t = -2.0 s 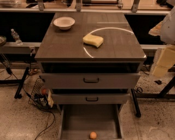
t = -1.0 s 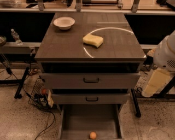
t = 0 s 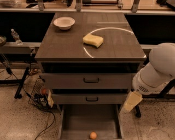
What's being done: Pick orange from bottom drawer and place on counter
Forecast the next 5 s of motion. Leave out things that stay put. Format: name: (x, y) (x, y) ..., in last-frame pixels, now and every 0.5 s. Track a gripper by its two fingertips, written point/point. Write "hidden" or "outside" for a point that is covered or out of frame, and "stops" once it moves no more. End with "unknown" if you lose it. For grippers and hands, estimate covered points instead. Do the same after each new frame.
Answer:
robot gripper with yellow fingers: (125, 110)/(135, 79) (117, 116)/(129, 90) (106, 122)/(119, 102) (97, 120)/(112, 105) (95, 121)/(108, 107) (91, 123)/(104, 111) (86, 127)/(100, 118) (85, 128)/(97, 121) (84, 131)/(96, 124) (83, 135)/(94, 128) (85, 137)/(93, 131)

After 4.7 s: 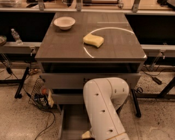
orange: hidden hidden hidden (87, 131) (83, 126) (80, 121) (79, 119) (77, 119) (76, 119) (76, 119) (72, 118)
robot gripper with yellow fingers: (83, 136)/(94, 130) (87, 137)/(93, 132) (87, 136)/(91, 131) (84, 133)/(89, 129) (80, 127)/(84, 123) (77, 124)/(81, 119) (76, 122)/(79, 117) (74, 122)/(78, 116) (72, 123)/(77, 116) (72, 123)/(77, 117) (68, 122)/(73, 115)

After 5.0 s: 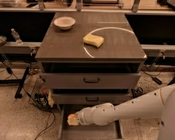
orange: (72, 118) (71, 105) (74, 100) (79, 99) (83, 98) (83, 94) (86, 80) (90, 60) (93, 55) (97, 47) (101, 35)
robot gripper with yellow fingers: (68, 122)/(73, 115) (68, 109)/(73, 101) (70, 104)/(76, 95) (75, 104)/(81, 94) (79, 104)/(86, 93) (79, 99)/(86, 88) (82, 86)/(89, 74) (87, 66)/(93, 54) (90, 61)/(96, 49) (93, 54)/(99, 41) (97, 41)/(103, 30)

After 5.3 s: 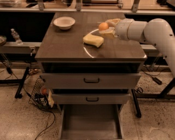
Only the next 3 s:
orange: (104, 27) (106, 27) (109, 26) (111, 27) (107, 28) (100, 28) (93, 25)
robot gripper with yellow fingers: (100, 33)/(106, 22) (103, 32)/(109, 22) (105, 31)/(111, 23) (107, 30)/(113, 23) (105, 34)/(117, 23) (104, 37)/(123, 21) (107, 34)/(127, 17)

